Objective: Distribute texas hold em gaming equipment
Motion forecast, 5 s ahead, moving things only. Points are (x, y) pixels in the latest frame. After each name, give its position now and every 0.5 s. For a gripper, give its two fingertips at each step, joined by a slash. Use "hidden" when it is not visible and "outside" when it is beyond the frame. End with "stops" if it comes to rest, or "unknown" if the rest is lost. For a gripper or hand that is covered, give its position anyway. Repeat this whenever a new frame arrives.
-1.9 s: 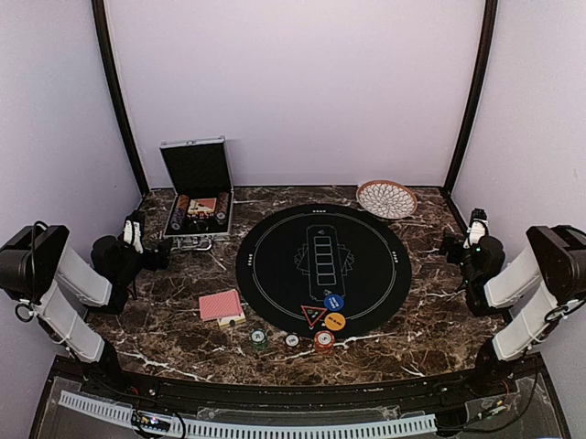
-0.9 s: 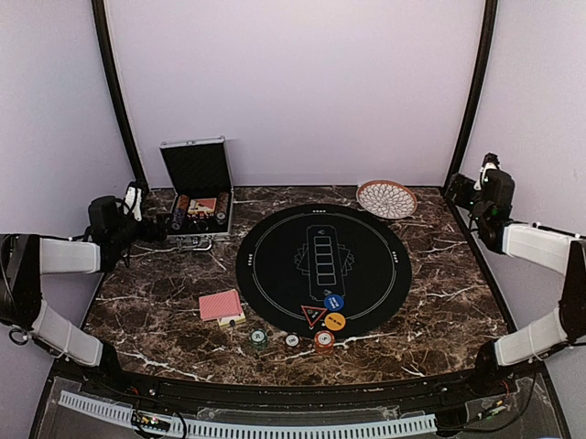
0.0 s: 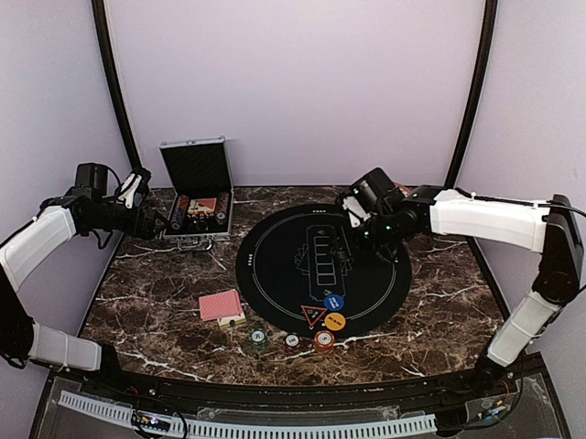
red and black triangular all-in marker: (313, 315) (313, 315) (313, 315) (313, 315) (312, 315) (305, 309) (283, 286) (269, 271) (261, 263) stops
robot's left gripper: (143, 214)/(168, 224) (143, 215)/(167, 224) (143, 200)/(167, 210) (144, 200)/(167, 210) (144, 198)/(167, 207) (144, 195)/(167, 204) (143, 195)/(167, 204) (143, 195)/(166, 205) (144, 202)/(167, 210) stops
robot's right gripper: (328, 254)/(352, 249) (309, 316)/(329, 308) (307, 322)/(326, 315) (311, 323)/(328, 316) (309, 323)/(325, 317) (306, 317)/(320, 312) (290, 299)/(301, 295) (270, 273)/(280, 270) (263, 270)/(277, 266) (315, 279)/(345, 272) (324, 298)/(354, 292)

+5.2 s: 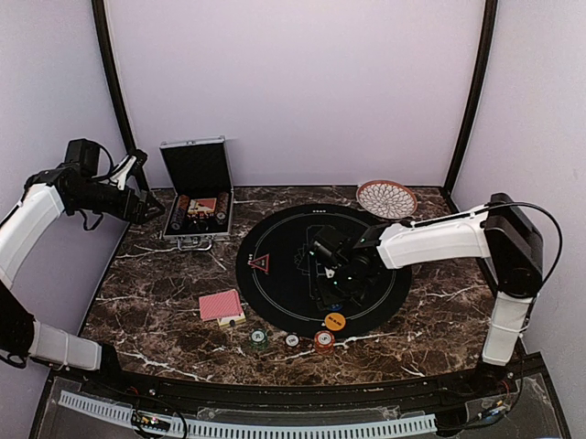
blue small blind button: (333, 302) hidden hidden hidden hidden hidden (342, 286) (344, 287) (351, 291) (373, 301) (373, 301)
robot's right gripper: (318, 303)/(343, 297) (322, 304)/(345, 298) (325, 308)/(344, 302) (327, 303)/(343, 299) (331, 285)/(345, 281) (348, 296)/(366, 291) (330, 267)/(348, 262) (329, 278)/(343, 273) (342, 286)/(355, 281) (356, 300)/(377, 292) (325, 318)/(352, 310)

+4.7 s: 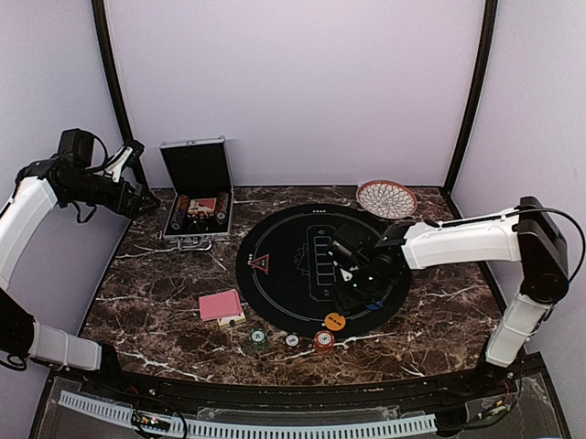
orange big blind button: (335, 321) (335, 321) (337, 321) (337, 319) hidden hidden (331, 226) (331, 226) (331, 225) hidden (329, 219)
robot's right gripper: (335, 308)/(359, 299) (323, 327)/(350, 319) (328, 326)/(348, 319) (329, 322)/(347, 315) (322, 281)/(339, 275) (320, 241)/(337, 238) (323, 224)/(340, 223) (321, 223)/(341, 221) (332, 233)/(347, 232) (328, 222)/(338, 221) (325, 230)/(347, 226)

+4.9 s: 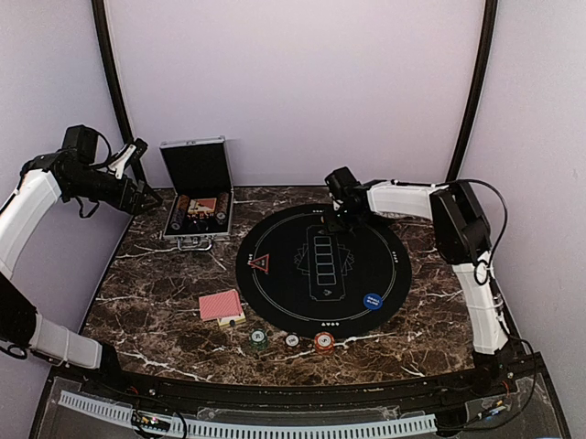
robot's left gripper: (140, 192)/(161, 202) (141, 201)/(161, 211) (142, 208)/(162, 220) stops
robot's right gripper: (327, 229)/(346, 226) (301, 262)/(332, 247) (310, 337)/(337, 307) (313, 354)/(337, 323) (314, 354)/(333, 328) (316, 349)/(334, 326) (318, 345)/(330, 329) (319, 344)/(329, 331) (317, 337)/(328, 325) (316, 291)/(329, 282) (321, 233)/(334, 230)

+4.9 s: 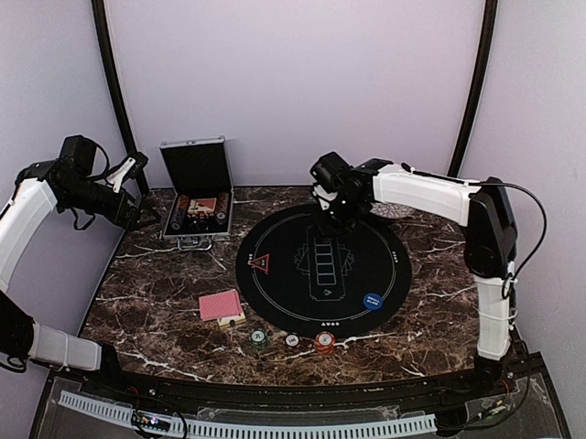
robot's right gripper: (318, 236)/(332, 233) (341, 226)/(353, 224) (339, 228)/(351, 226) (335, 227)/(356, 223) (332, 232)/(356, 225) (327, 275)/(351, 262) (327, 294)/(350, 280) (324, 293)/(352, 279) (309, 337)/(335, 317) (312, 346)/(335, 326) (315, 352)/(335, 334)

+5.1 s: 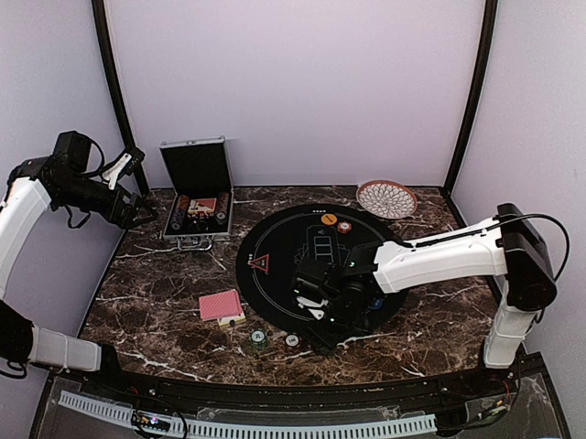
robot's right gripper: (315, 352)/(335, 334) (319, 349)/(332, 337) (319, 347)/(332, 335) (293, 303)/(306, 293) (269, 281)/(282, 274) (275, 286)/(287, 279) (270, 287)/(289, 276) (284, 282)/(303, 270) (317, 333)/(340, 313) (311, 346)/(333, 324) (310, 348)/(330, 329)

